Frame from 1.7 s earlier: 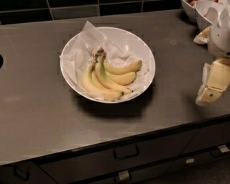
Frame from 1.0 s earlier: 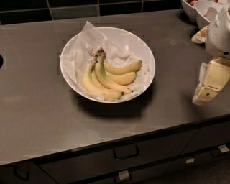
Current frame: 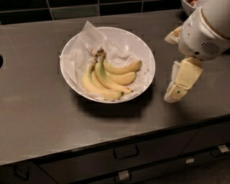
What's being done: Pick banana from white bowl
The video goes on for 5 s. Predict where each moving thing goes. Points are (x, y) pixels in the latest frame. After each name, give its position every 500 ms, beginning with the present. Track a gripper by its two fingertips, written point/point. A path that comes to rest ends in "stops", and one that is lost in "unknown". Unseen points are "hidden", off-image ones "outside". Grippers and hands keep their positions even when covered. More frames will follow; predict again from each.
robot gripper: (166, 39)/(167, 100) (154, 40)/(155, 100) (142, 41)/(142, 100) (133, 43)/(133, 99) (128, 48)/(127, 98) (124, 53)/(123, 95) (122, 55)/(119, 94) (118, 56)/(114, 94) (113, 57)/(109, 93) (111, 58)/(106, 92) (110, 57)/(105, 91)

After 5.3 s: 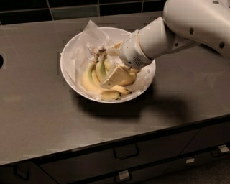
yellow banana with green neck: (108, 79) (108, 79) (108, 79) (108, 79) (108, 79) (108, 79) (108, 79) (108, 79) (108, 79) (109, 78) (113, 77)
robot gripper: (107, 52)/(101, 86) (106, 50)/(100, 84) (105, 52)/(98, 83) (106, 55)/(97, 84) (106, 59)/(96, 84) (105, 59)/(95, 80) (105, 60)/(95, 78) (104, 63)/(96, 75) (103, 64)/(95, 75) (103, 63)/(96, 75) (105, 60)/(99, 73)

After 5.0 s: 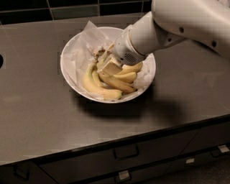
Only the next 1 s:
yellow banana with green neck: (113, 77) (114, 73) (111, 67)
robot gripper: (105, 60)/(99, 73) (105, 52)/(103, 66) (106, 44)/(103, 57)

